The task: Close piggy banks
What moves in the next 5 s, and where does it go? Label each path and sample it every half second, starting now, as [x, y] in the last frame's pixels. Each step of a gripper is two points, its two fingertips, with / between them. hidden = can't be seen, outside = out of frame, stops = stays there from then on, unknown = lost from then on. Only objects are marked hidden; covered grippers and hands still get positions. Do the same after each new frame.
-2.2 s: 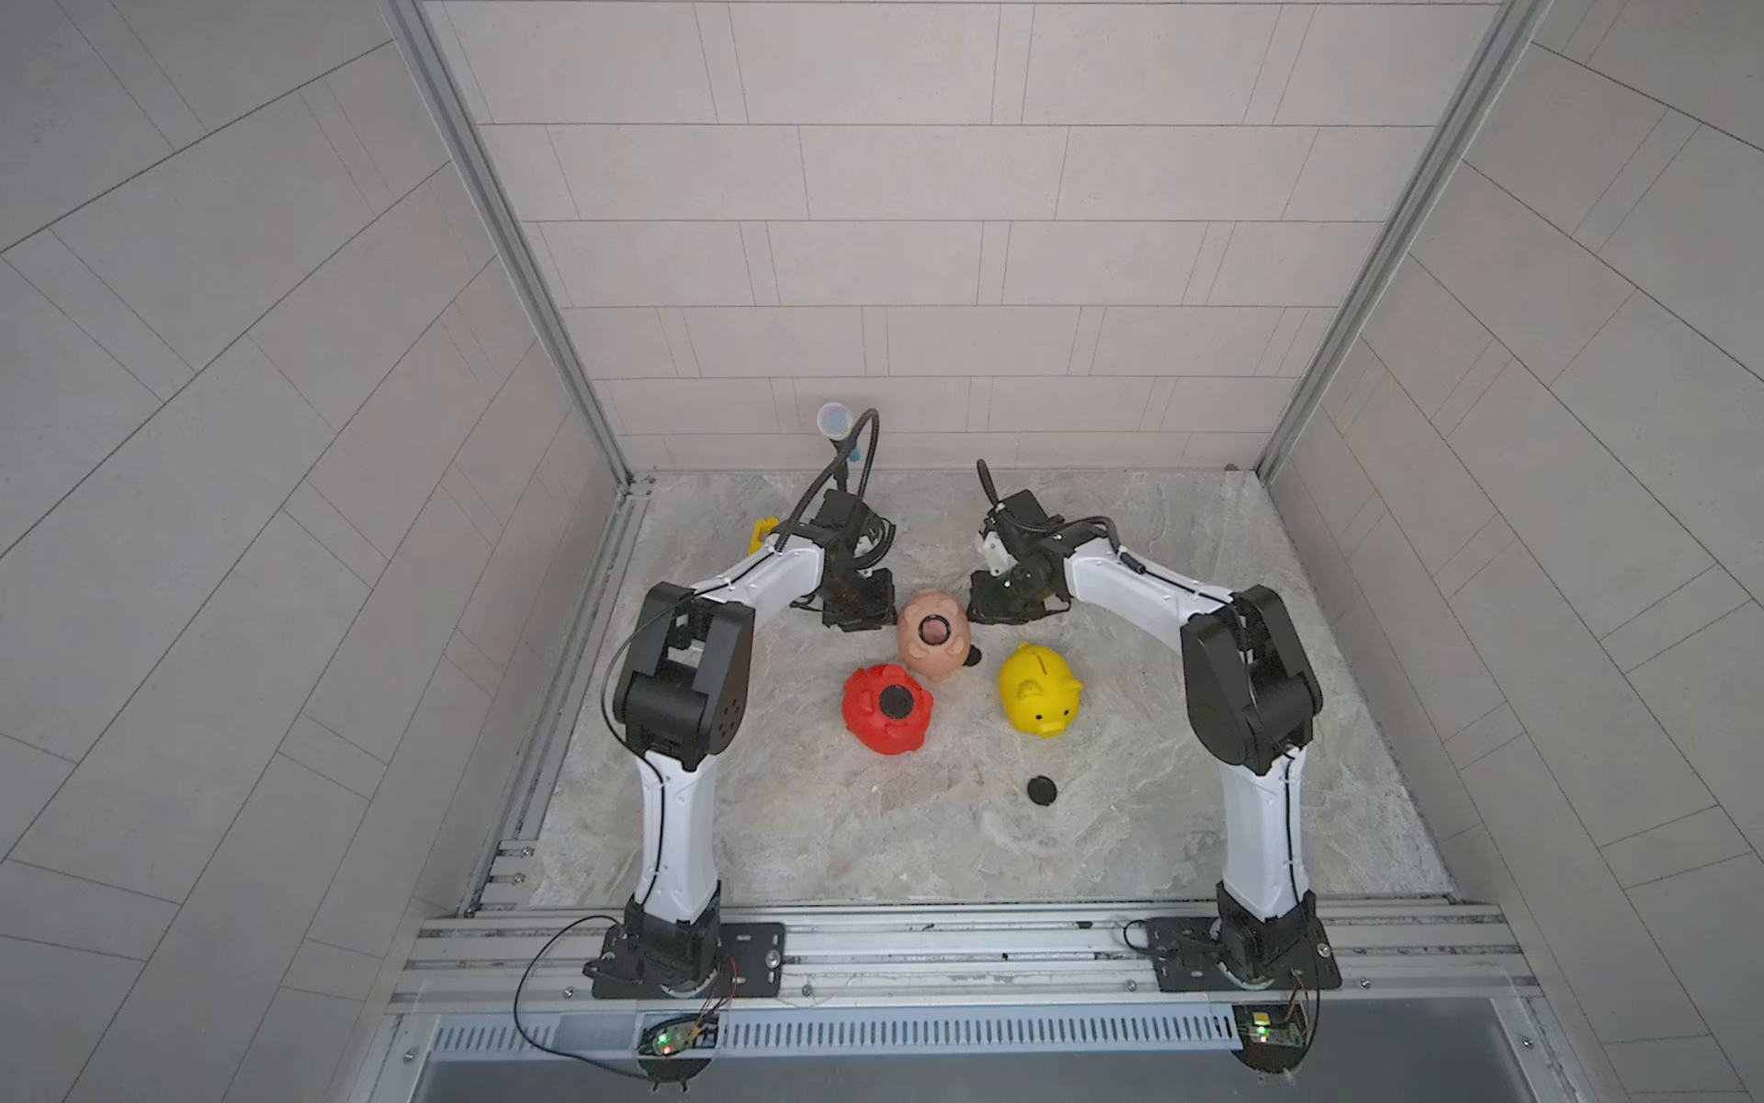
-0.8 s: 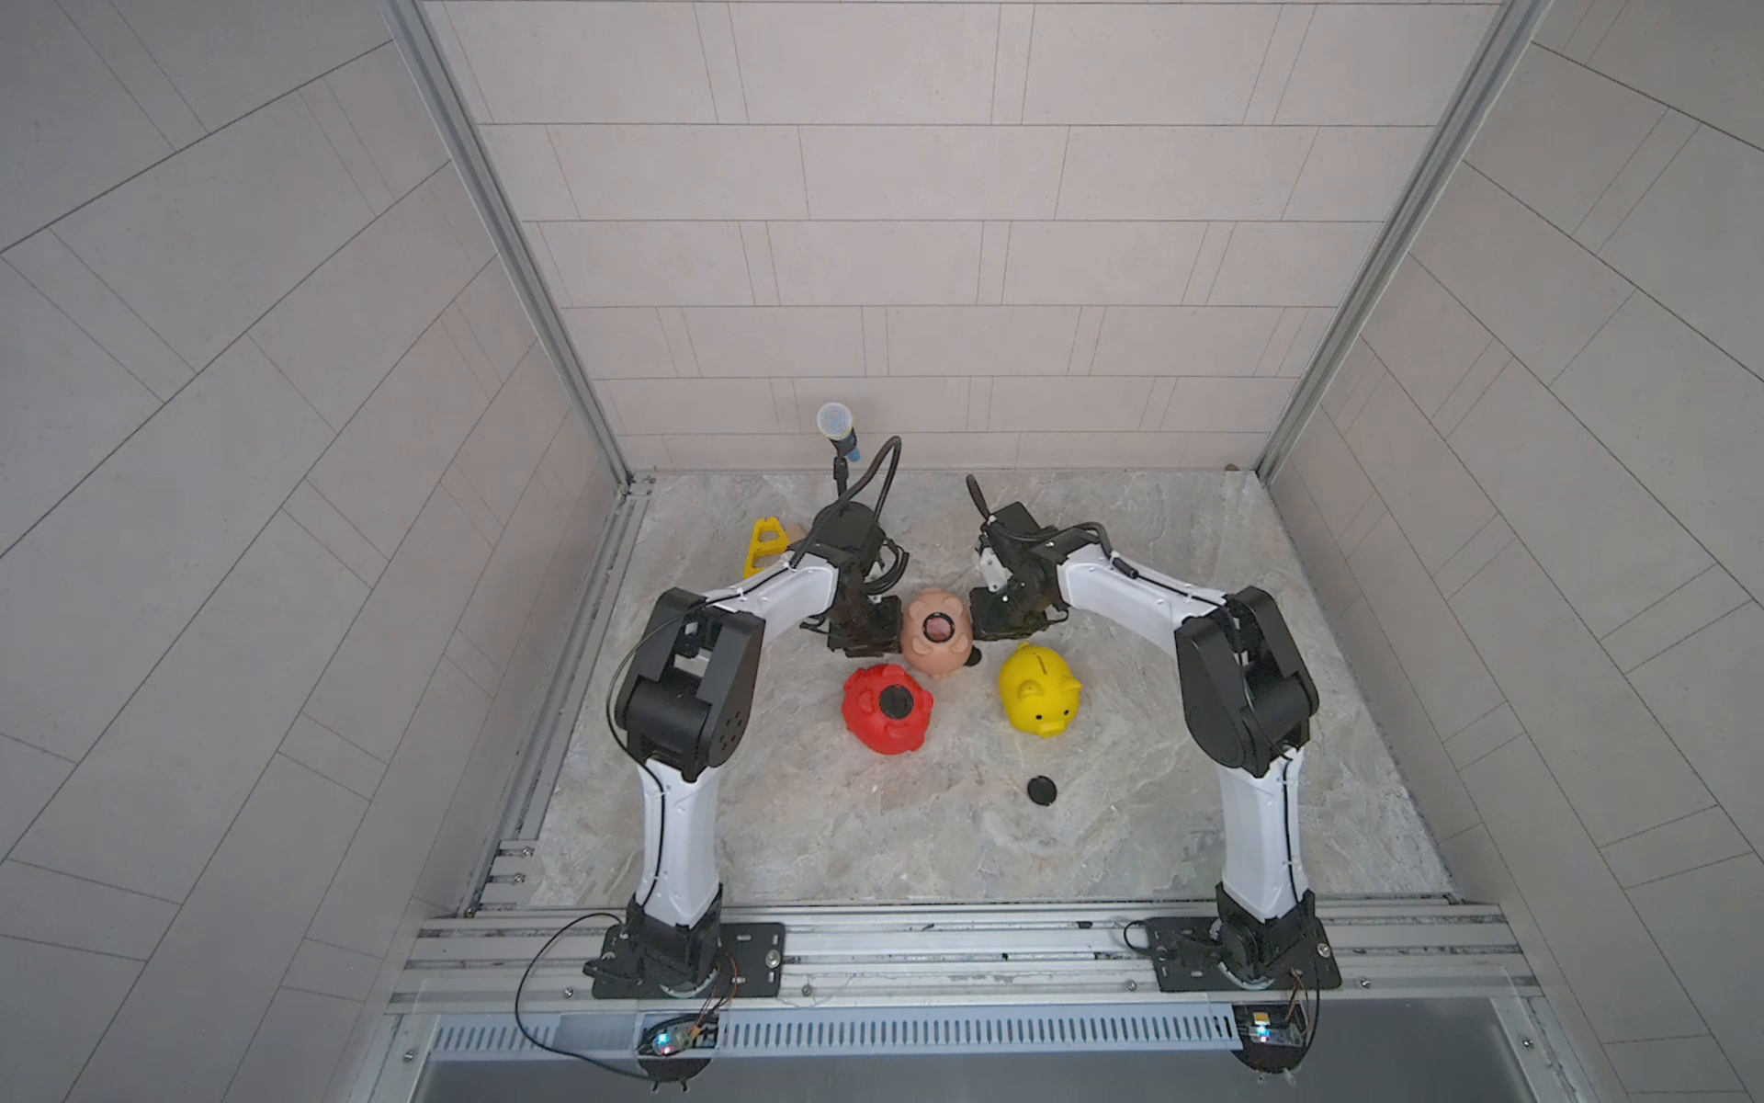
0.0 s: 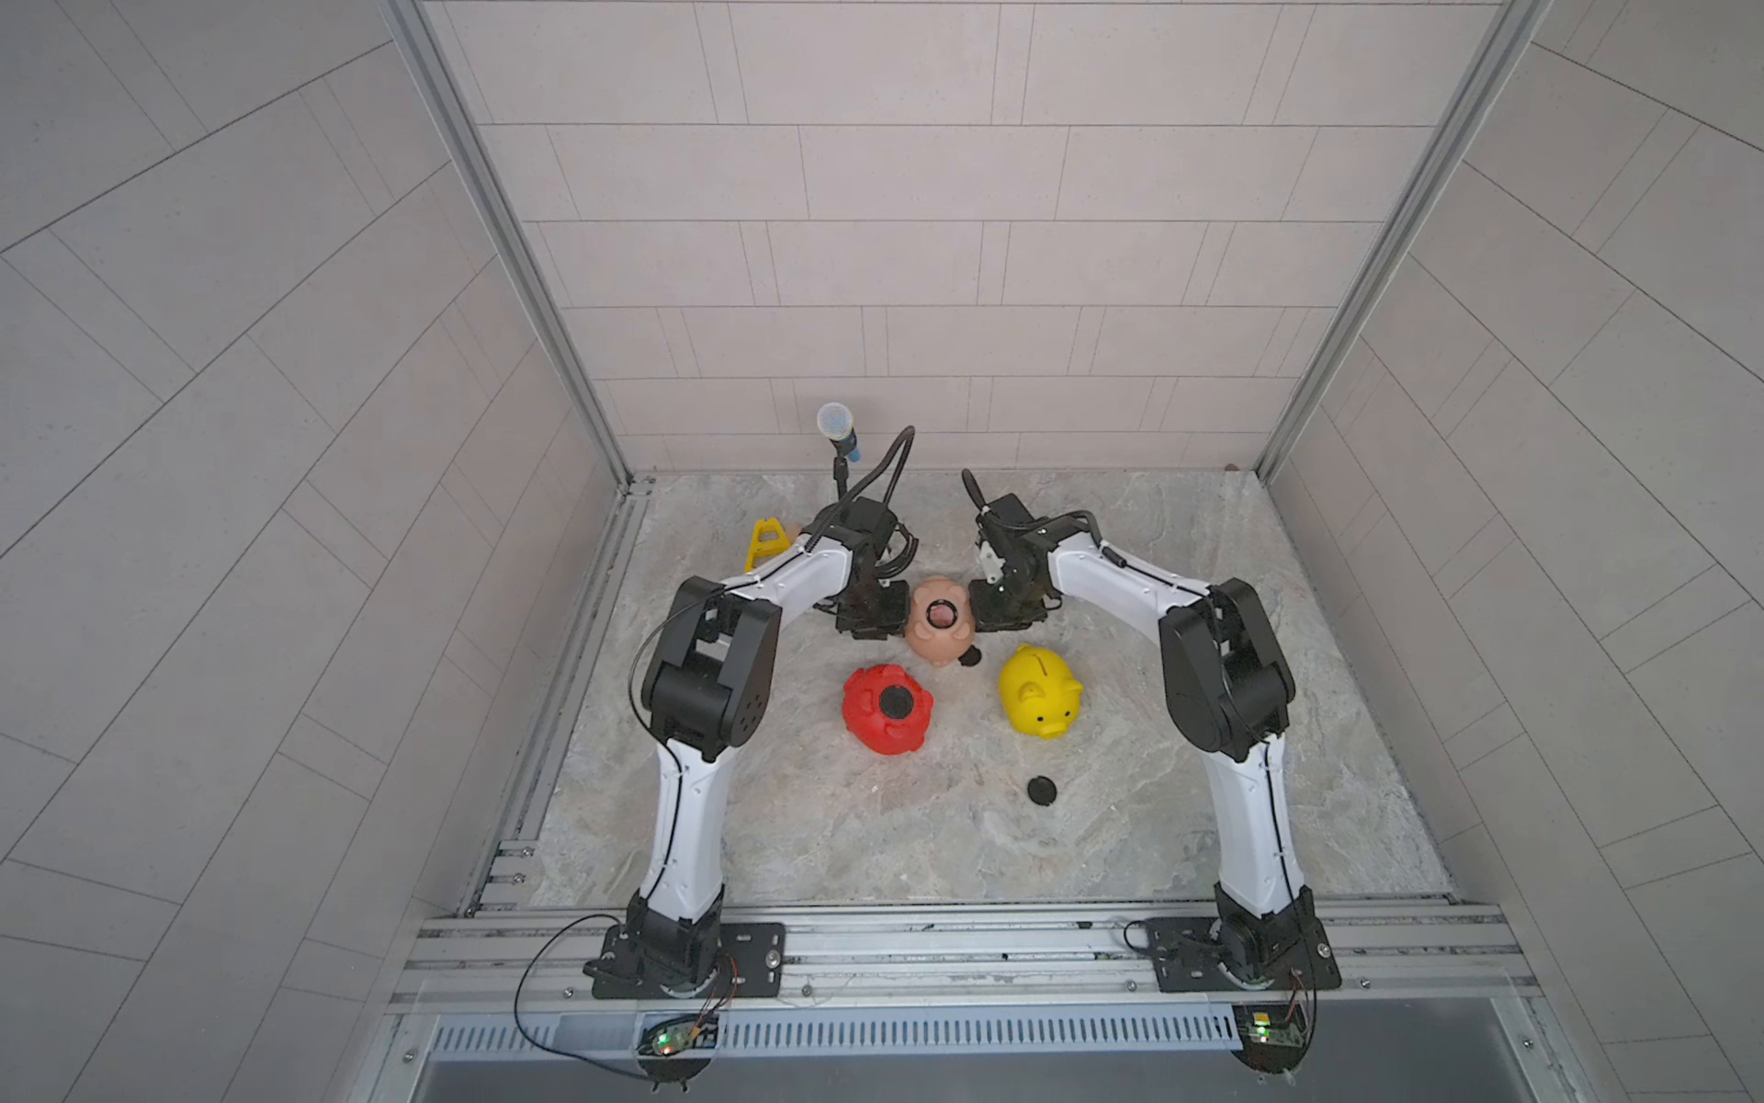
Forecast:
right gripper: [973, 626]/[1023, 629] [980, 611]/[1027, 613] [985, 603]/[1032, 604] [987, 603]/[1036, 606] [988, 611]/[1035, 616] [989, 619]/[1034, 627] [985, 627]/[1031, 633] [982, 631]/[1027, 634] [979, 638]/[1014, 641] [975, 643]/[999, 647] [973, 645]/[989, 652]

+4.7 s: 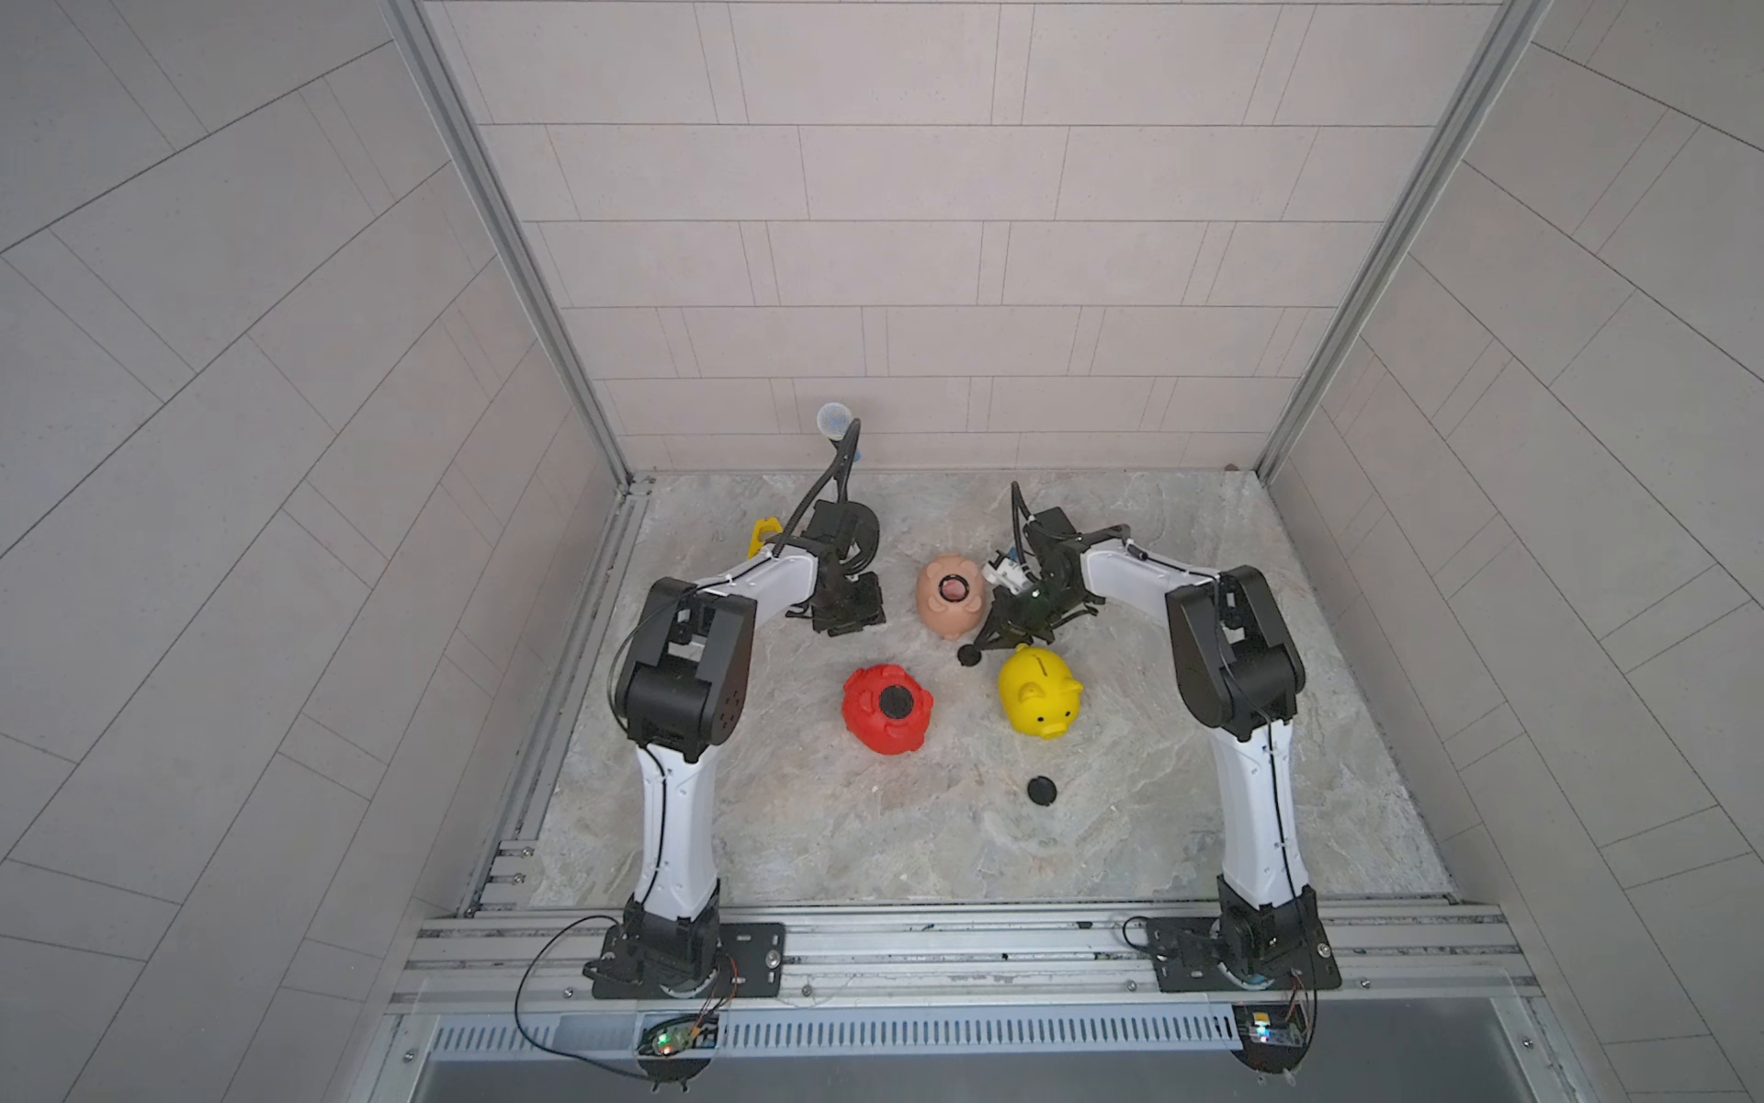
black round plug: [970, 656] [970, 656] [970, 656] [970, 656] [973, 653] [1007, 636] [1074, 633] [1137, 642] stops
right gripper: [973, 645]/[992, 651] [973, 645]/[987, 654] [973, 645]/[984, 654] [971, 645]/[982, 656] [973, 644]/[985, 655] [1004, 629]/[1018, 640] [1066, 629]/[1085, 637] [1126, 640]/[1148, 645] stops

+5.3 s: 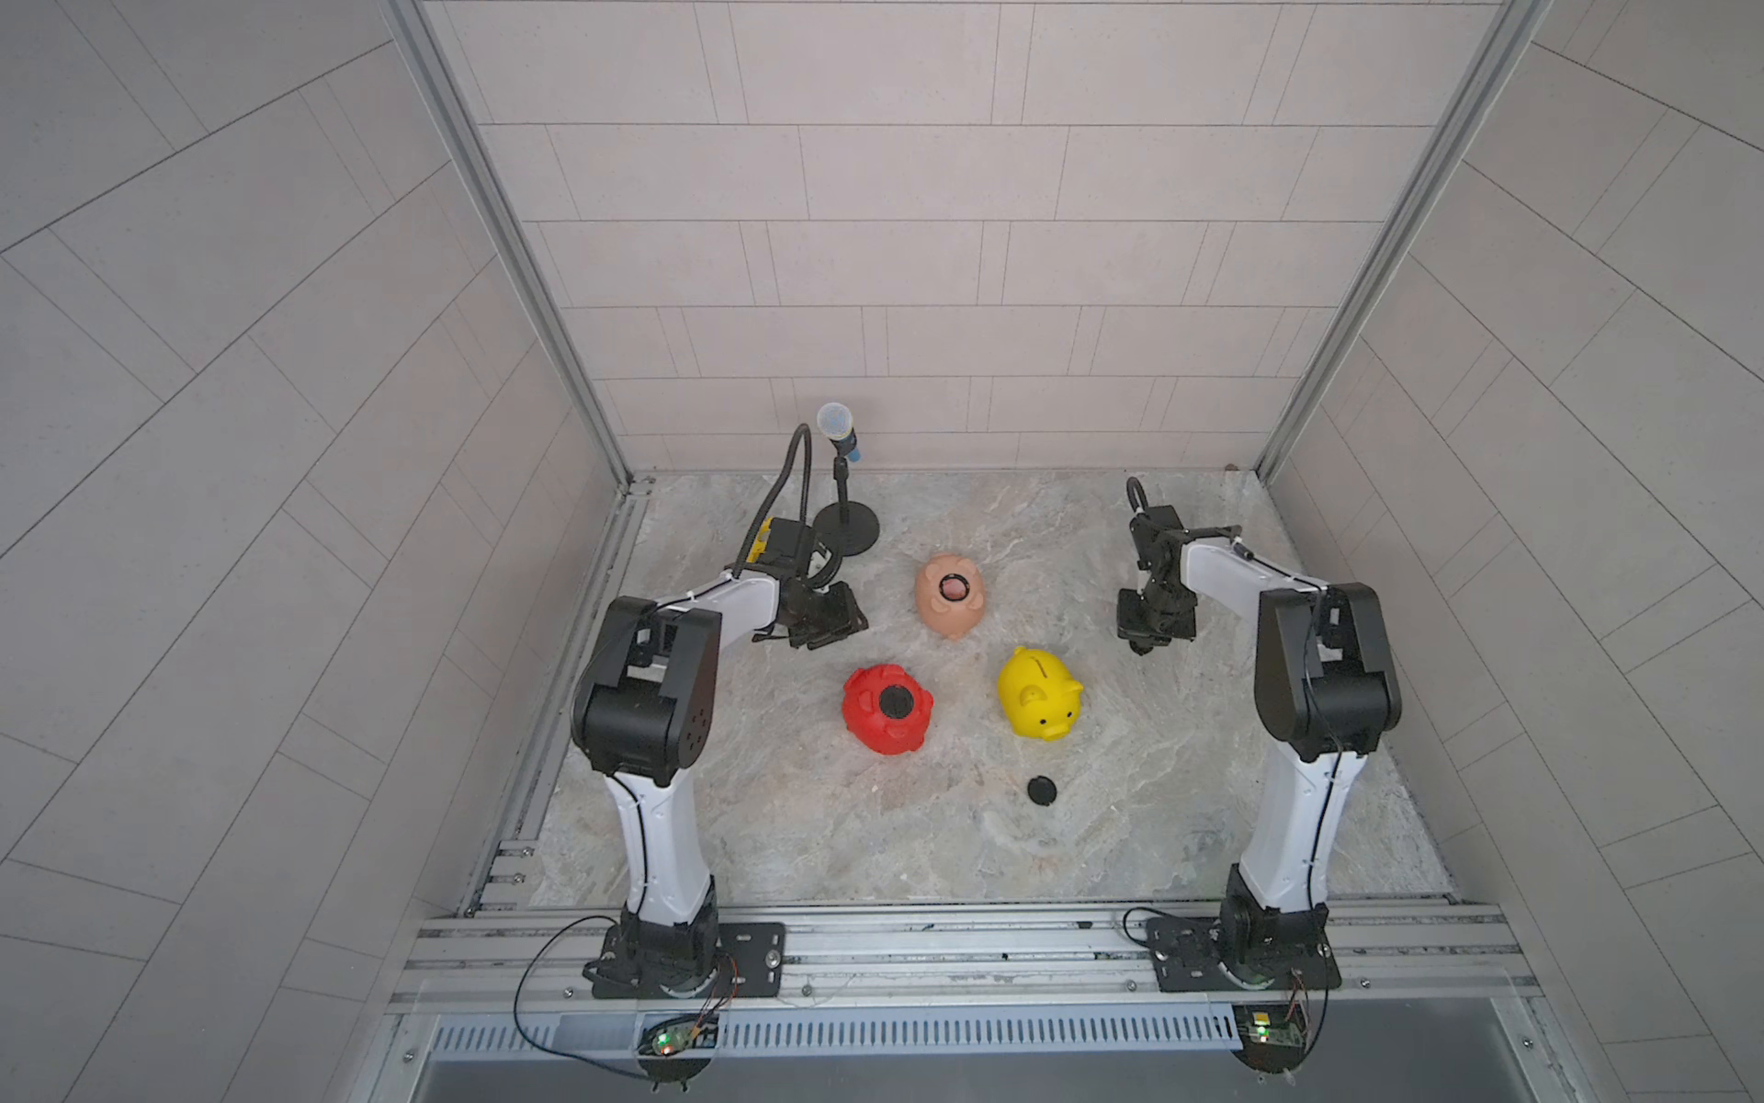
black round plug: [1141, 642] [1090, 616] [1032, 585] [980, 568] [953, 585] stops
right gripper: [1130, 640]/[1152, 642] [1079, 613]/[1101, 619] [1021, 582]/[1041, 593] [969, 565]/[988, 579] [942, 579]/[961, 593] stops

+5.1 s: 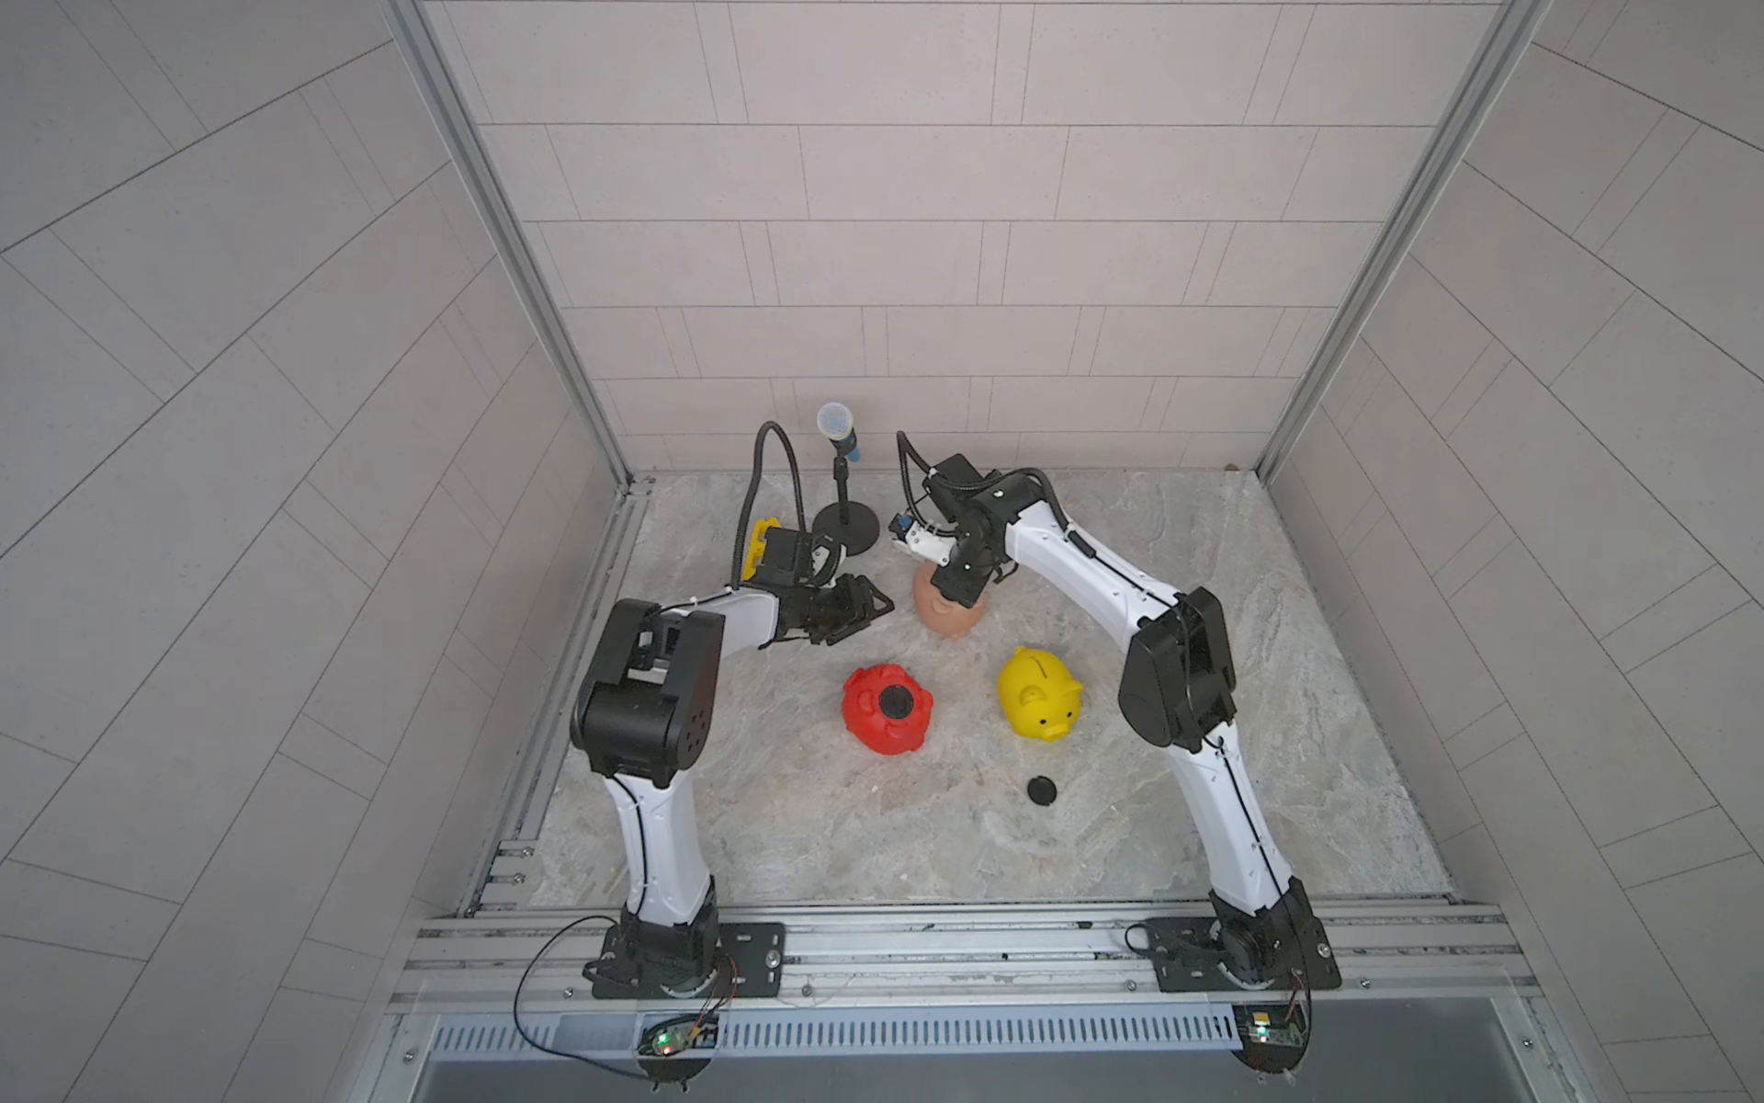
left gripper: [893, 607]/[832, 642] [904, 574]/[849, 627] [904, 551]/[863, 615] [922, 559]/[878, 626] [932, 564]/[879, 626] stops

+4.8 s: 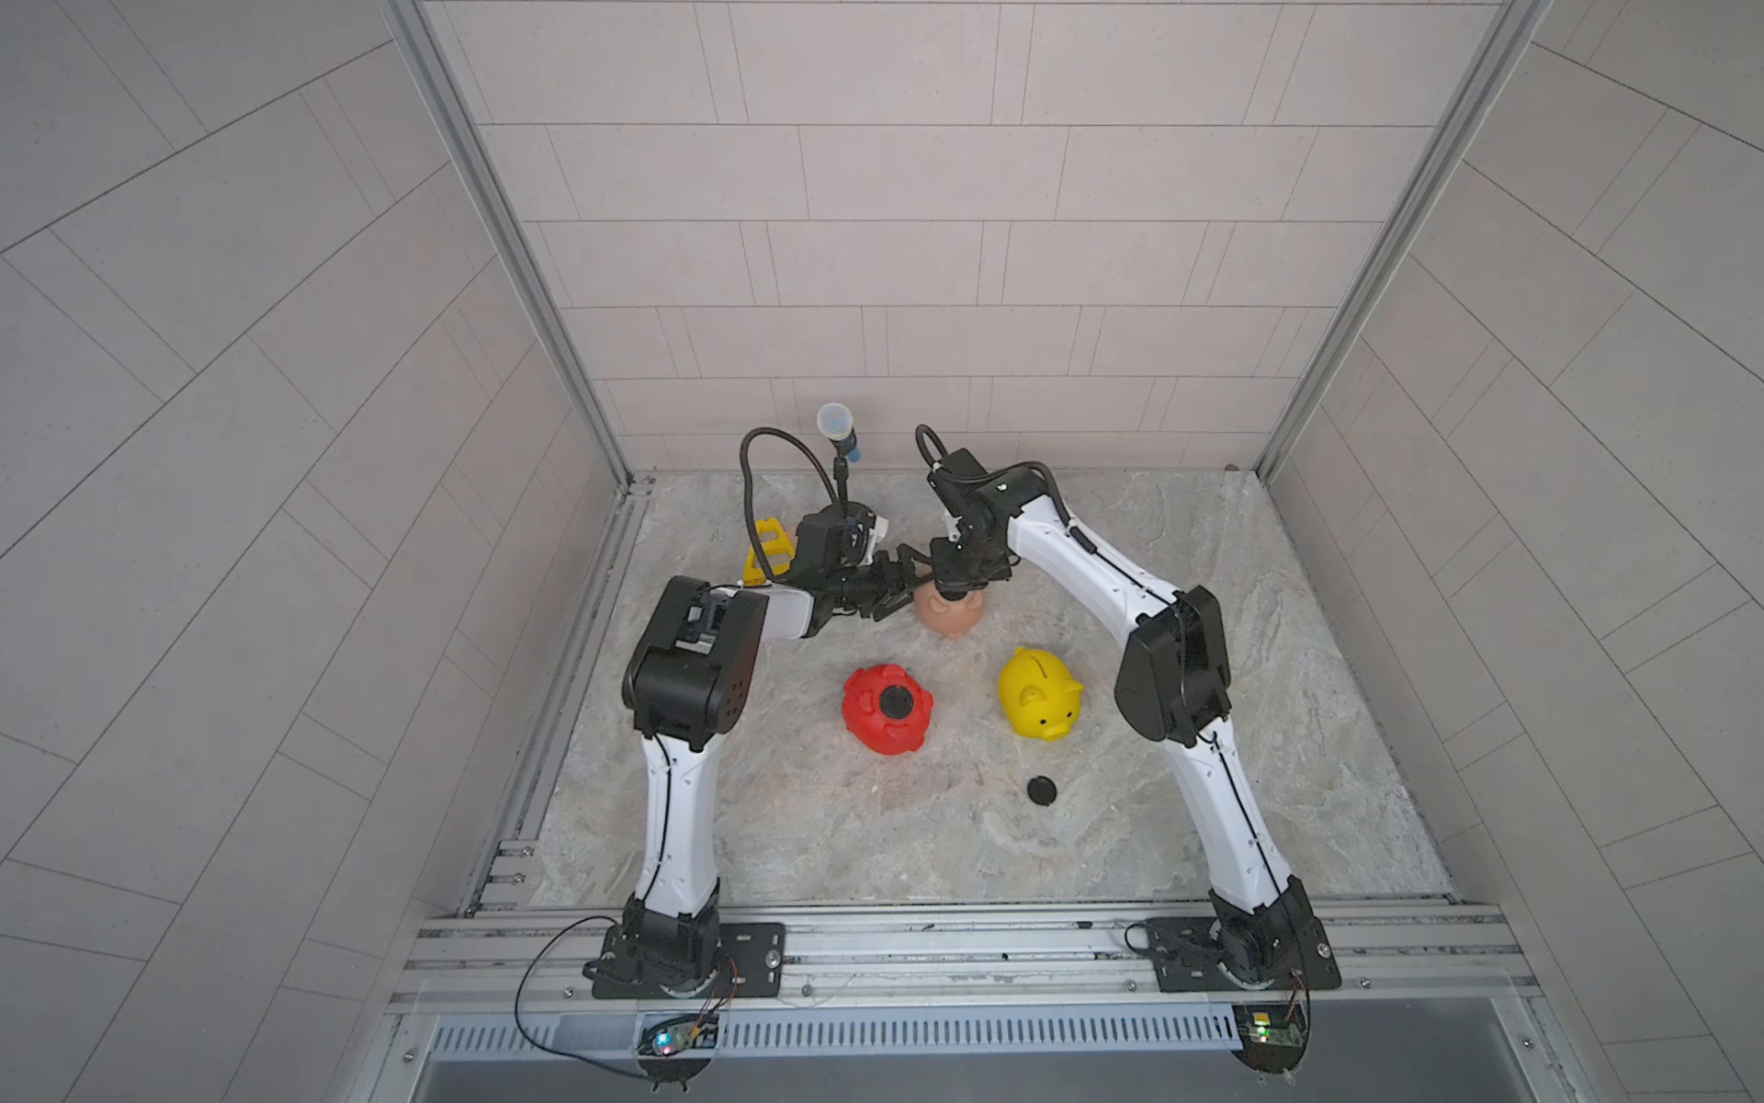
left gripper: [937, 565]/[879, 623] [937, 565]/[879, 623] [939, 565]/[879, 621] [943, 568]/[878, 620] [943, 568]/[874, 618] [934, 560]/[865, 609] [912, 563]/[841, 609] [835, 662]/[813, 714] [804, 693]/[788, 758] stops
right gripper: [940, 587]/[965, 585] [940, 587]/[965, 585] [942, 587]/[969, 585] [983, 579]/[1009, 587] [1062, 609]/[1094, 654] [1100, 640]/[1133, 706] [1127, 662]/[1155, 736] [1133, 665]/[1158, 739] [1118, 671]/[1143, 739] [1115, 666]/[1137, 724] [1123, 656]/[1141, 700]

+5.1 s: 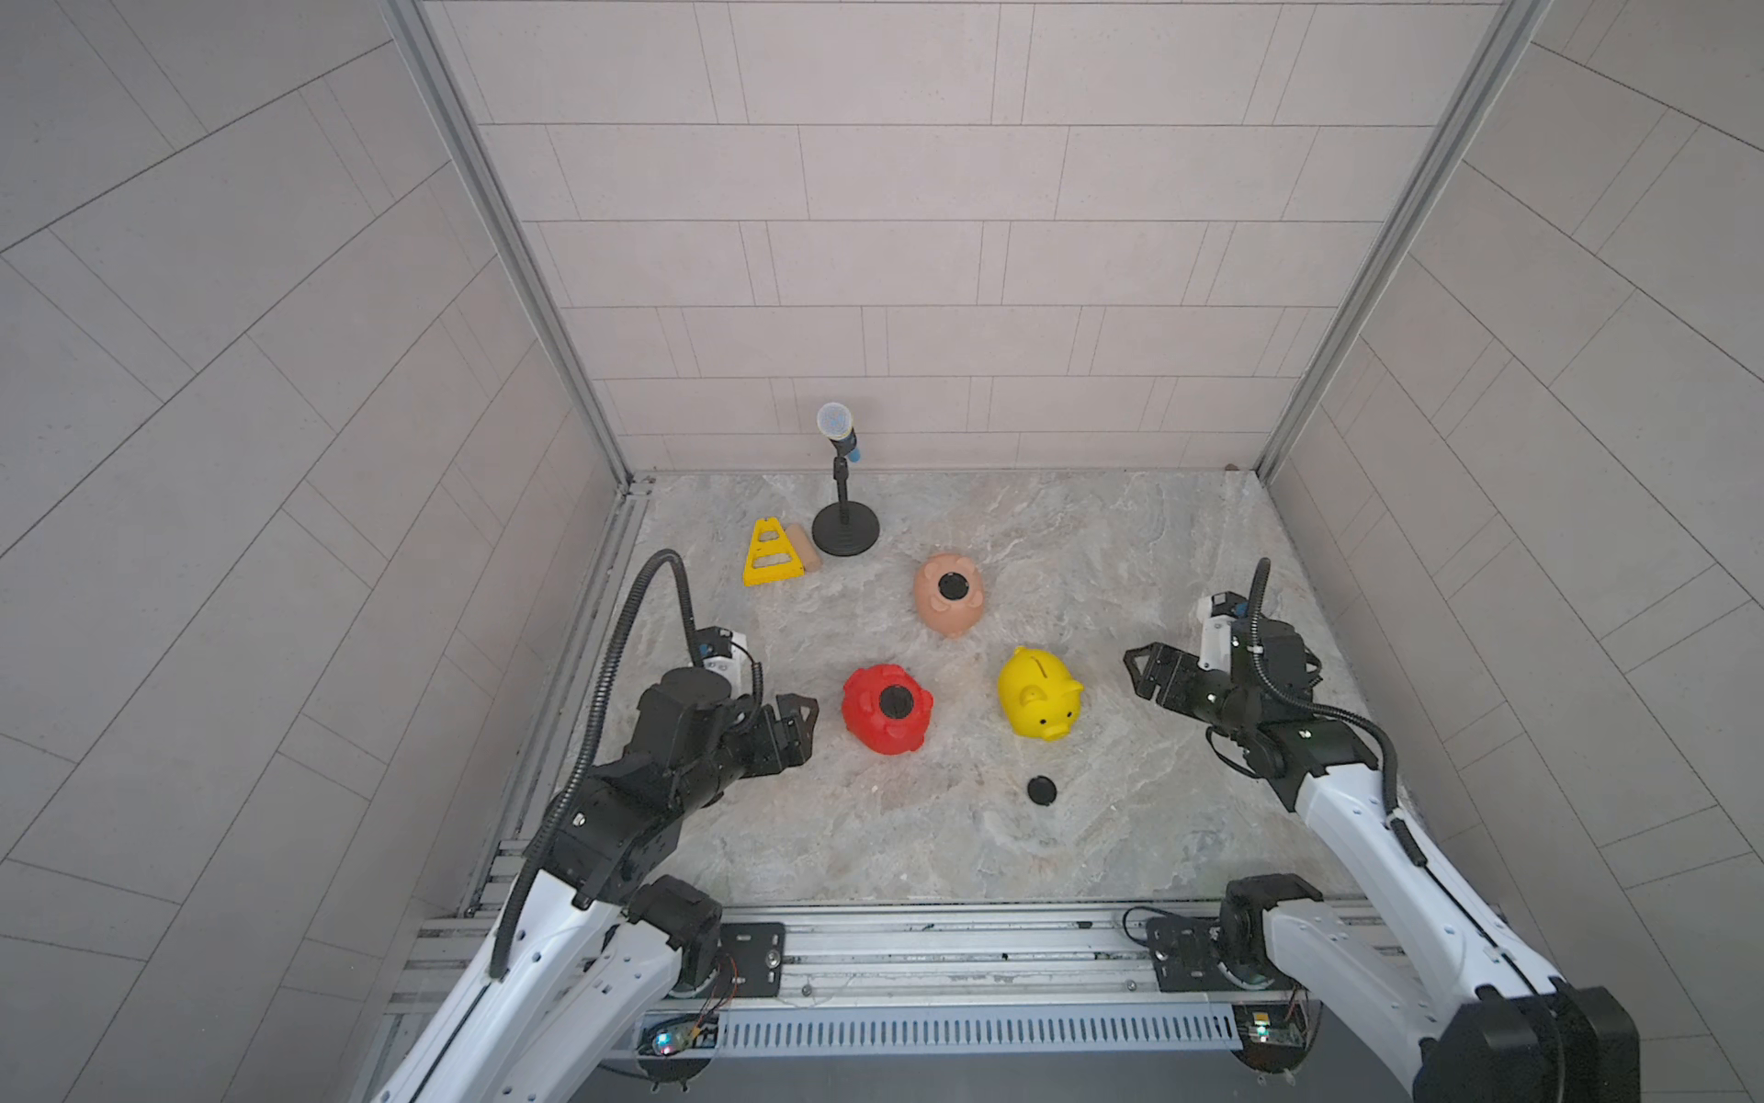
left gripper: [816, 703]/[799, 764] [868, 711]/[846, 764] [1006, 706]/[992, 758] [1061, 681]/[1049, 740] [1069, 671]/[1053, 730] [1066, 667]/[1047, 722] [1062, 669]/[1044, 724] [1057, 668]/[1040, 724] [1050, 665]/[1036, 722] [1027, 663]/[1026, 719] [1009, 656]/[1014, 714]
right gripper: [1125, 654]/[1141, 695] [1116, 642]/[1138, 684] [1116, 642]/[1138, 684] [1110, 640]/[1133, 682] [1103, 642]/[1128, 686] [1097, 648]/[1125, 689] stops

